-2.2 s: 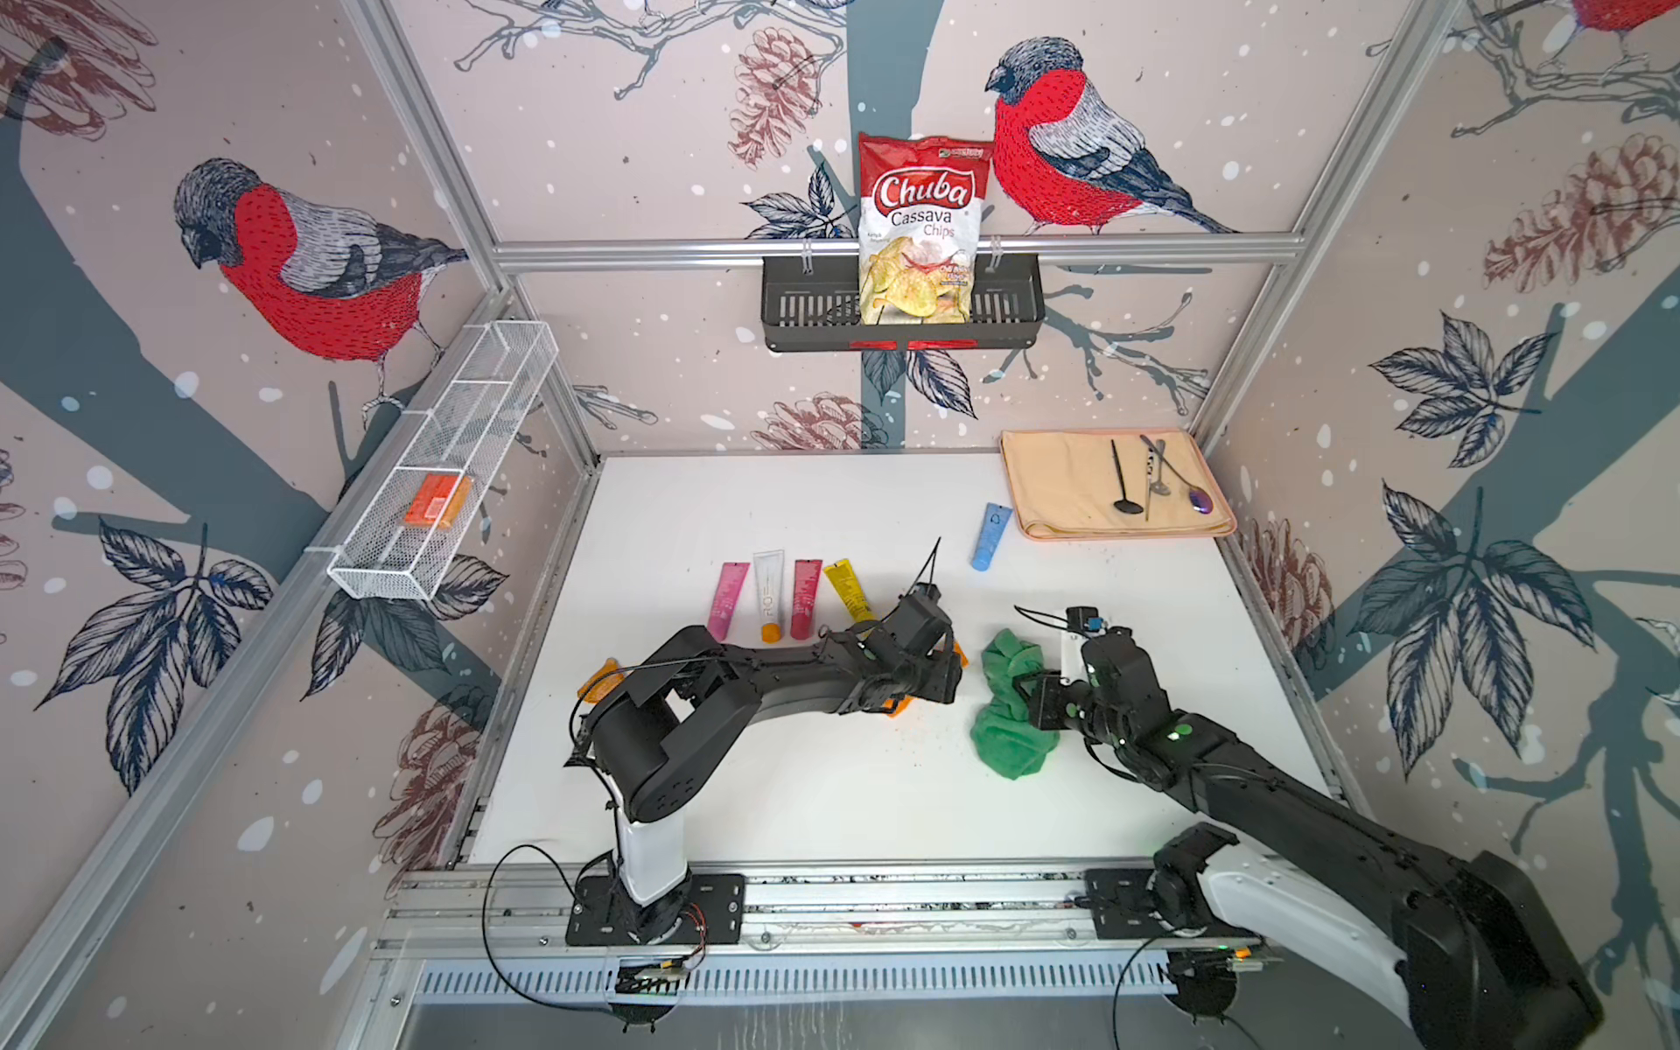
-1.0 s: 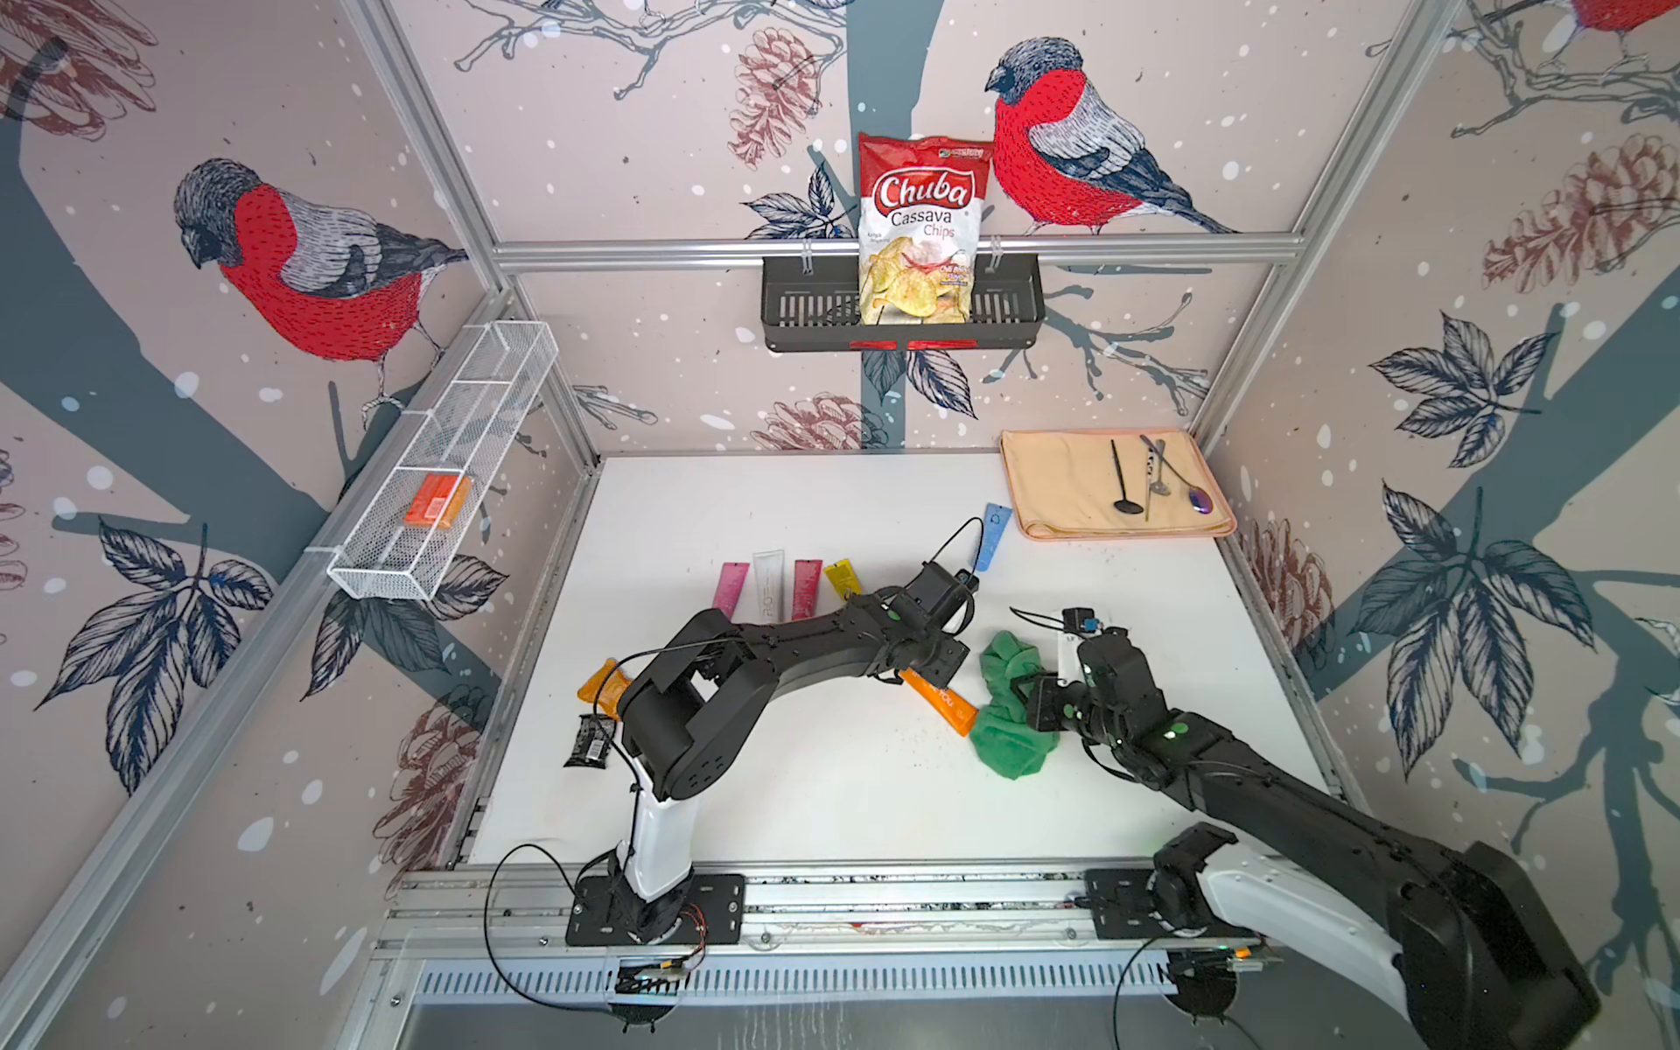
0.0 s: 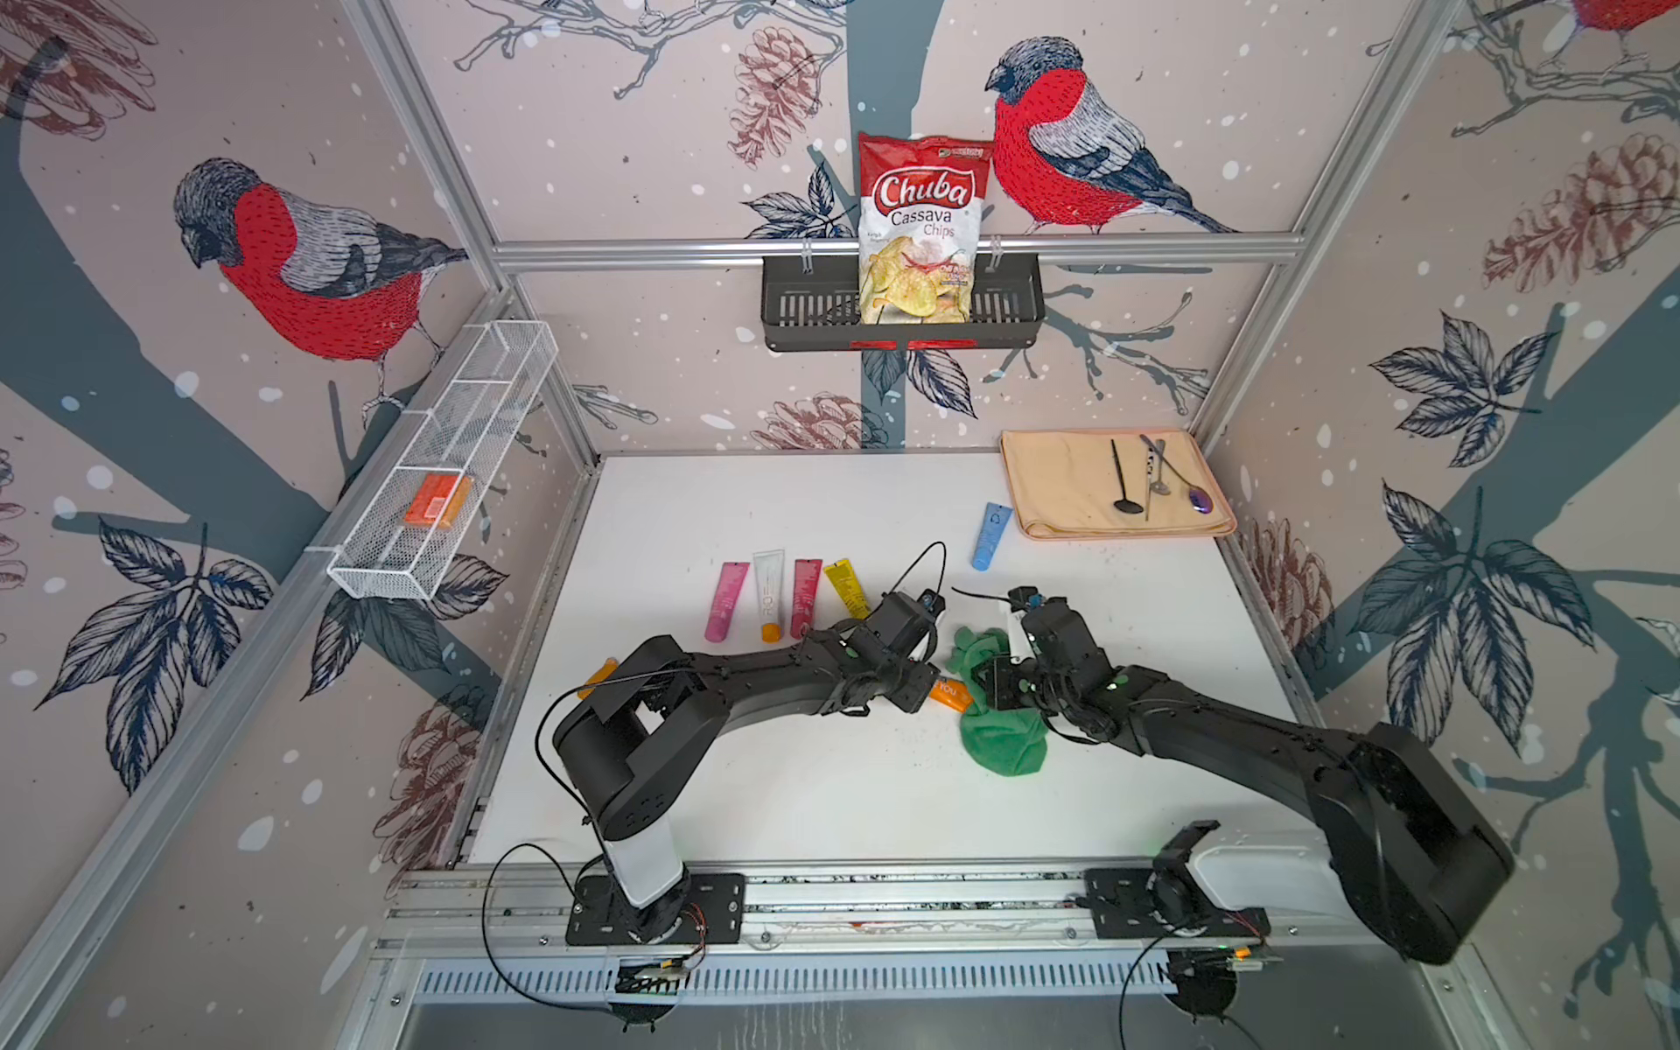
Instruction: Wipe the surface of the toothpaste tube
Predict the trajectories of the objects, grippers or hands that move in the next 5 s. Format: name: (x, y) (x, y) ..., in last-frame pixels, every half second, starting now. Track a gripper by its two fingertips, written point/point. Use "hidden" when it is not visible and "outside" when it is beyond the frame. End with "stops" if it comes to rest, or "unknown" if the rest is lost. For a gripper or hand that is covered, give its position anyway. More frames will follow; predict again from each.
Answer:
orange tube: (942, 690) (938, 686) (934, 682) (929, 677) (872, 664) (862, 659) (873, 667) (874, 666) (899, 678) (916, 689) (910, 688)
robot's left gripper: (900, 659)/(931, 681) (902, 689)/(929, 708) (900, 674)/(930, 687) (923, 680)/(930, 683) (841, 652)/(848, 655) (866, 666)/(886, 678) (883, 641)/(925, 653) (834, 684)/(882, 692) (874, 682)/(894, 687) (917, 699)/(933, 712) (882, 696)/(903, 711)
robot's right gripper: (974, 672)/(978, 672) (1015, 653)/(1019, 653) (1023, 658)/(1028, 658) (1022, 661)/(1026, 661) (1022, 660)/(1026, 660) (1022, 660)/(1026, 660) (1020, 662)/(1024, 662) (994, 650)/(998, 650) (998, 647)/(1002, 647) (986, 656)/(990, 656) (952, 659)/(957, 659)

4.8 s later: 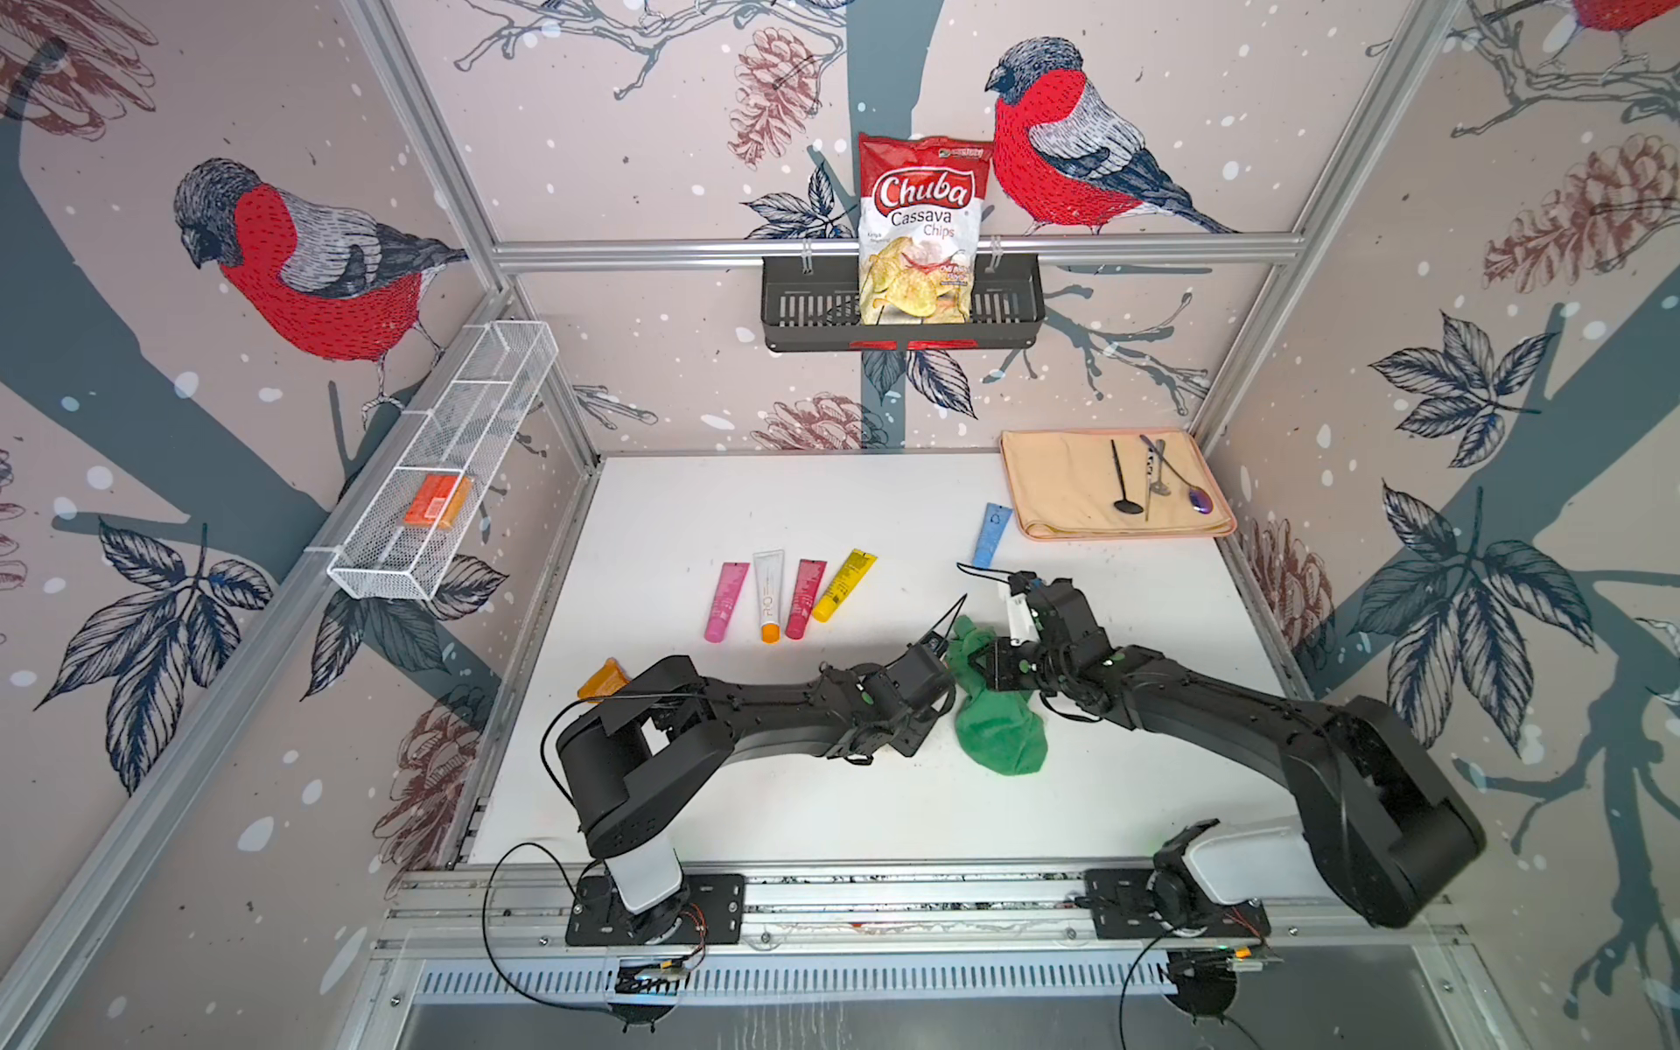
orange tube: (916, 690) (902, 685) (900, 683) (897, 682) (894, 682) (892, 668) (884, 638) (866, 611) (854, 594) stops
green cloth: (992, 701) (978, 701) (964, 703) (961, 686) (950, 687) (966, 683) (1000, 676) (1022, 673) (1035, 672) stops
robot's left gripper: (886, 692)/(919, 717) (881, 694)/(895, 703) (880, 694)/(894, 703) (880, 693)/(894, 703) (875, 699)/(888, 708) (877, 695)/(890, 705) (866, 651)/(881, 657) (859, 614)/(873, 617) (833, 616)/(849, 618) (879, 554)/(931, 564) (950, 524)/(995, 534)
robot's right gripper: (969, 660)/(973, 660) (926, 670)/(929, 670) (901, 667)/(905, 667) (942, 632)/(946, 633) (890, 655)/(894, 655) (954, 635)/(958, 635) (1025, 604)/(1029, 605) (1044, 630)/(1049, 631) (1046, 641)/(1050, 642) stops

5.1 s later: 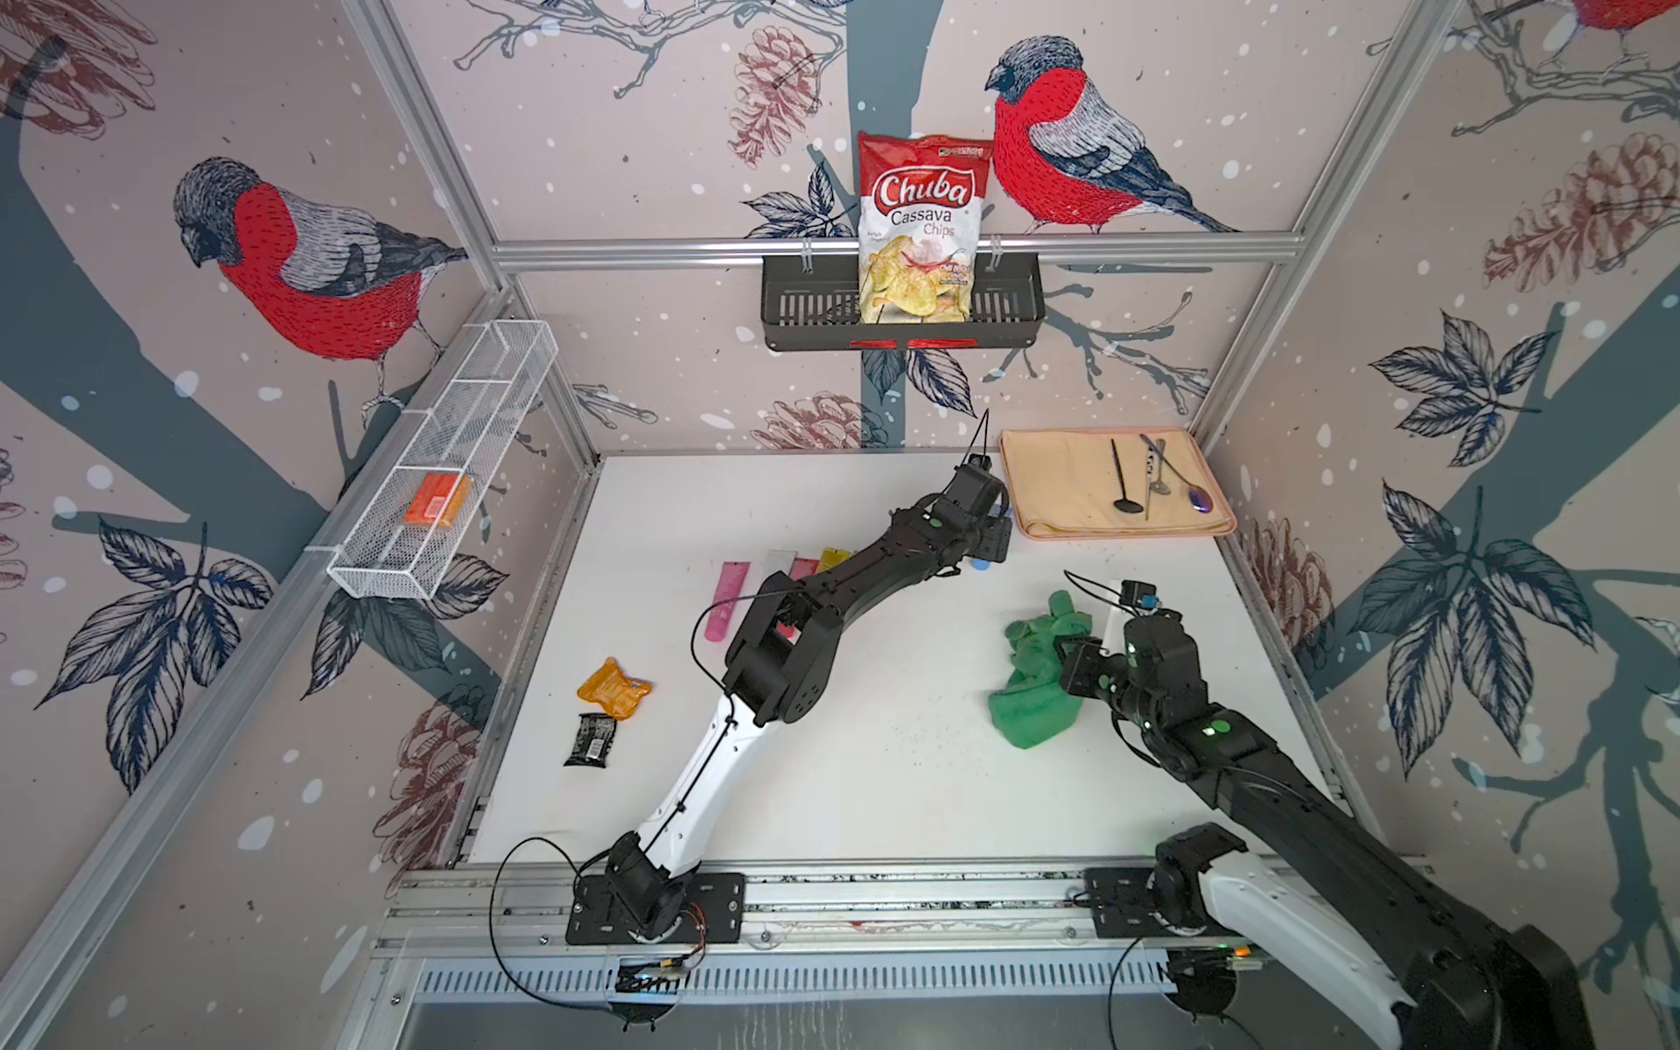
blue tube: (990, 535) (990, 535) (990, 535) (977, 559) (948, 630) (937, 688) hidden hidden hidden hidden (929, 690)
green cloth: (1040, 672) (1037, 675) (1034, 677) (1037, 675) (1030, 676) (1011, 680) (996, 687) stops
robot's left gripper: (960, 524)/(1003, 534) (964, 548)/(996, 556) (971, 552)/(989, 557) (956, 567)/(970, 572) (929, 652)/(943, 661) (906, 704)/(920, 715) (910, 709)/(924, 720) (912, 706)/(926, 717) (918, 708)/(931, 720) (919, 706)/(932, 717) (898, 703)/(911, 714)
robot's right gripper: (1057, 641)/(1061, 642) (1053, 642)/(1057, 643) (1050, 644)/(1055, 645) (1051, 642)/(1055, 643) (1041, 641)/(1045, 642) (983, 655)/(988, 655) (945, 667)/(949, 667) (965, 643)/(969, 643) (946, 662)/(950, 663) (976, 650)/(979, 651) (950, 659)/(954, 659)

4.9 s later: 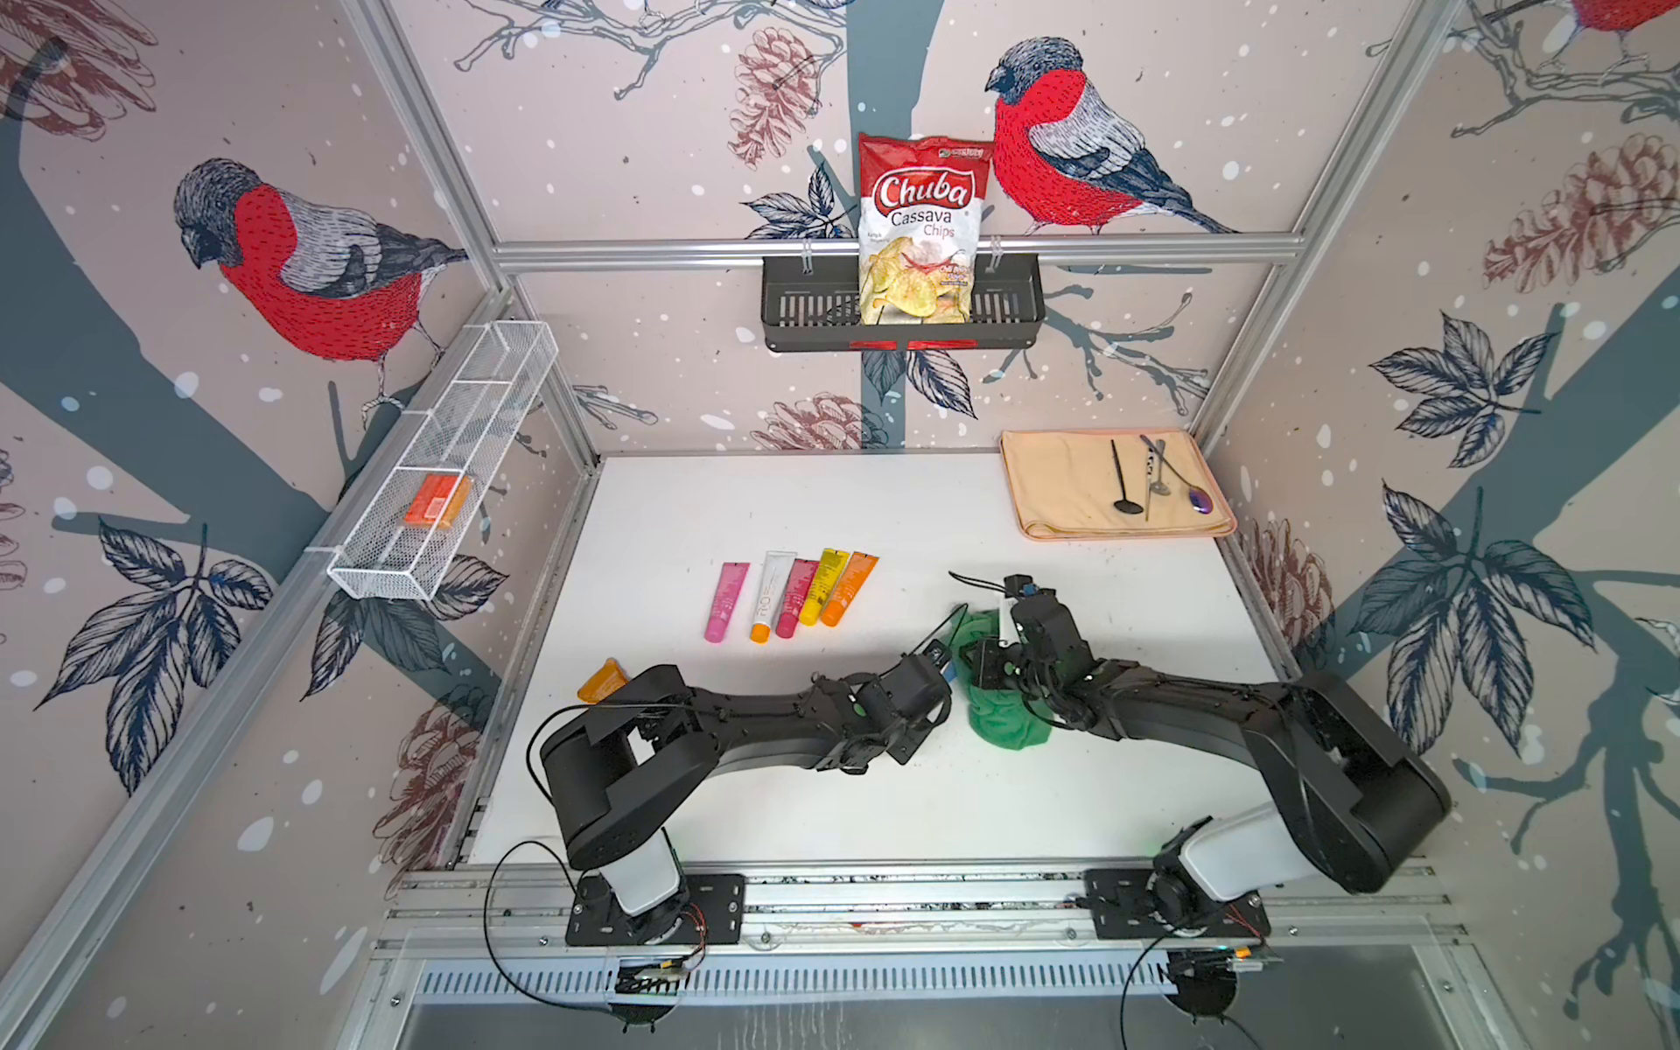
robot's left gripper: (898, 702)/(912, 714) (895, 707)/(907, 719) (897, 704)/(910, 715) (897, 707)/(910, 719) (892, 707)/(905, 719) (897, 701)/(910, 713) (897, 707)/(909, 719) (889, 708)/(902, 719) (894, 697)/(907, 708) (899, 697)/(912, 709) (874, 639)/(919, 658)
robot's right gripper: (960, 653)/(964, 653) (921, 673)/(924, 673) (961, 647)/(966, 647) (936, 670)/(939, 670) (918, 678)/(921, 678) (954, 648)/(959, 649) (931, 673)/(935, 672) (913, 684)/(916, 684) (952, 651)/(957, 651) (1017, 643)/(1022, 643) (1036, 643)/(1041, 644)

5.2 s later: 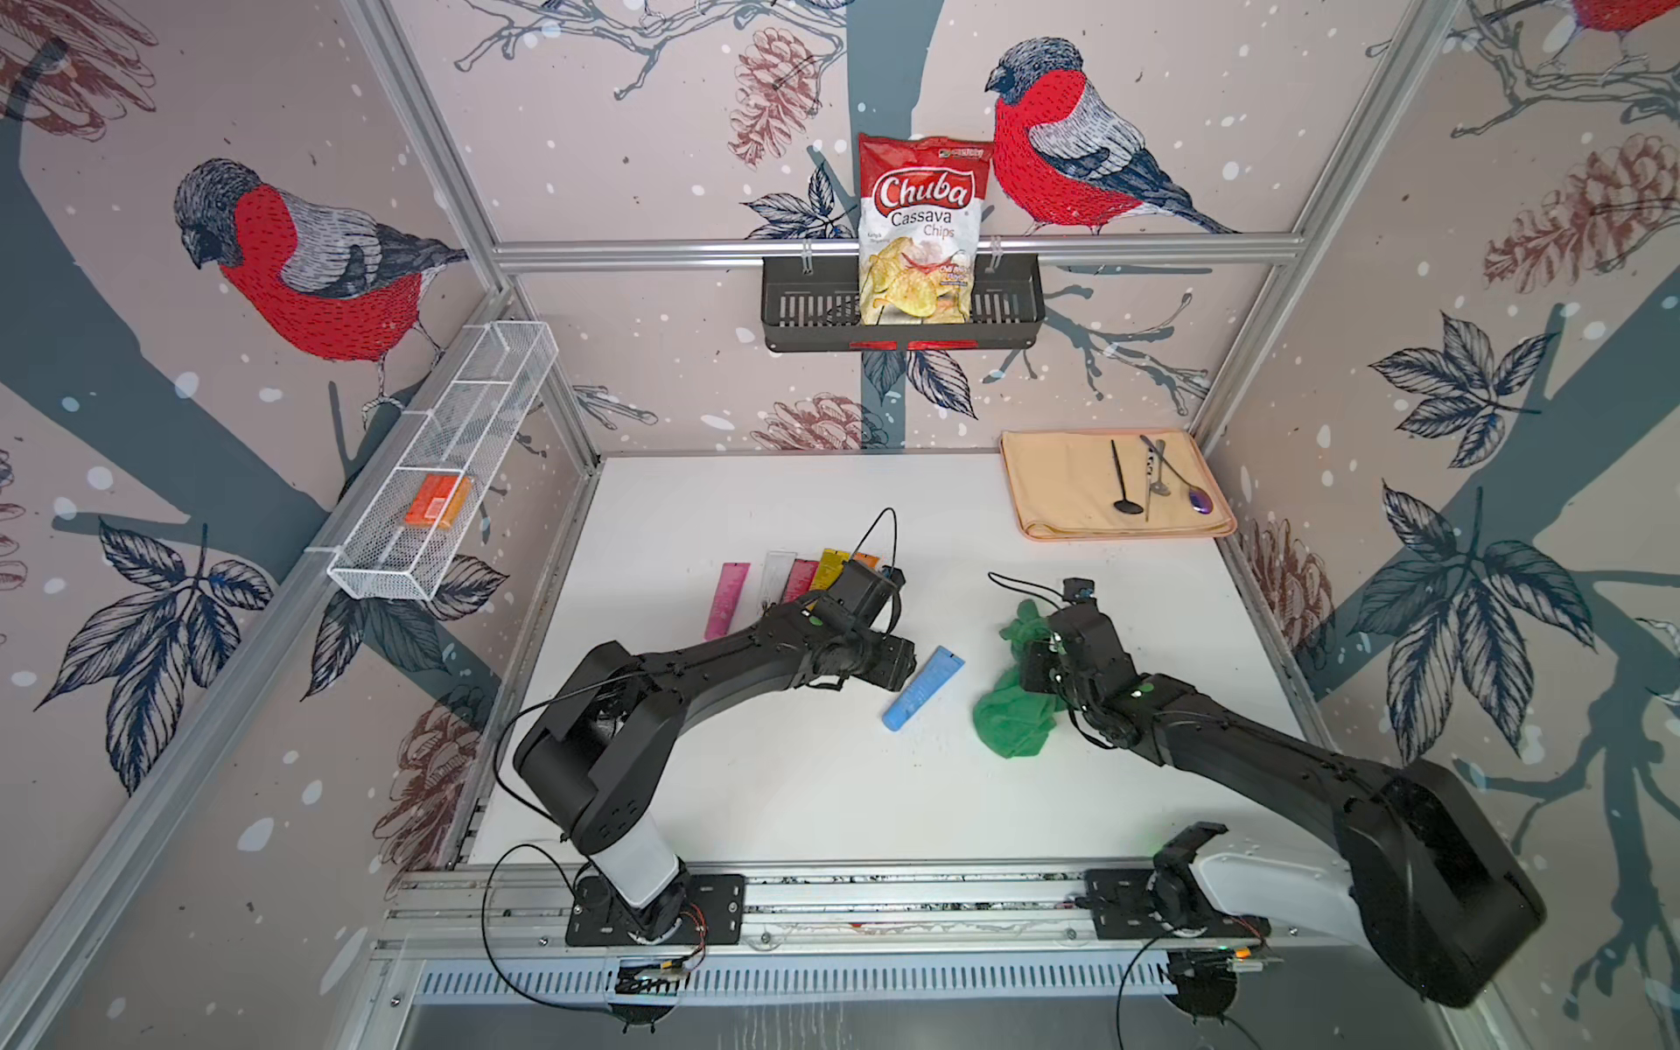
blue tube: (921, 688) (921, 688) (922, 688) (908, 681) (869, 664) (866, 664) (865, 666) (866, 670) (867, 673) (879, 677) (927, 689)
robot's left gripper: (877, 651)/(912, 665) (887, 667)/(918, 682) (893, 681)/(919, 694) (913, 691)/(921, 696) (862, 657)/(866, 659) (845, 663)/(849, 666) (872, 682)/(881, 688) (886, 644)/(917, 653) (823, 659)/(862, 666) (846, 676)/(870, 683) (925, 699)/(939, 708)

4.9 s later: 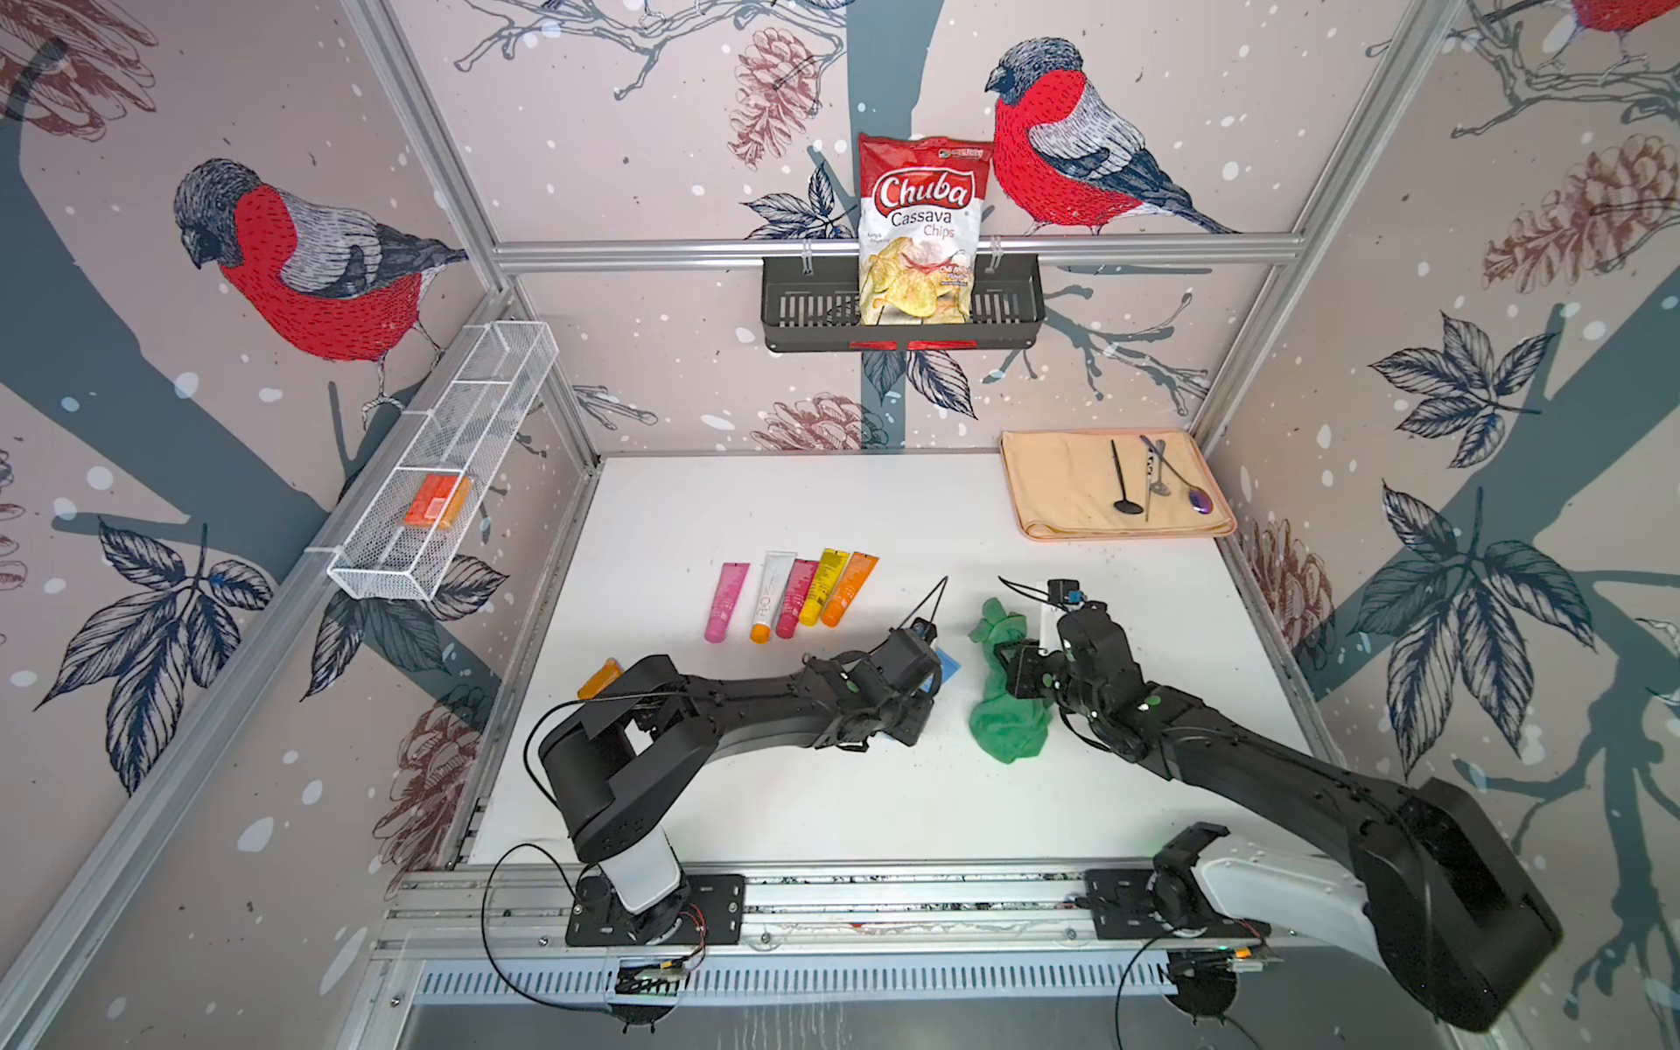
blue tube: (921, 685) (950, 703) (948, 714) hidden hidden (924, 709) (919, 701) hidden (911, 706) hidden hidden
green cloth: (1008, 688) (1008, 690) (1005, 701) (992, 706) (985, 702) (990, 693) (1000, 703) (980, 709) stops
robot's left gripper: (907, 700)/(919, 706) (916, 688)/(951, 710) (928, 726)/(946, 740) (922, 723)/(936, 733) (912, 717)/(927, 728) (902, 714)/(916, 724) (891, 722)/(905, 732) stops
robot's right gripper: (996, 648)/(1000, 648) (1001, 659)/(1006, 659) (983, 672)/(987, 672) (937, 703)/(940, 702) (938, 683)/(942, 682) (958, 663)/(963, 664) (964, 678)/(968, 678) (915, 692)/(919, 692) (961, 666)/(965, 666) (911, 692)/(914, 691) (927, 682)/(931, 681)

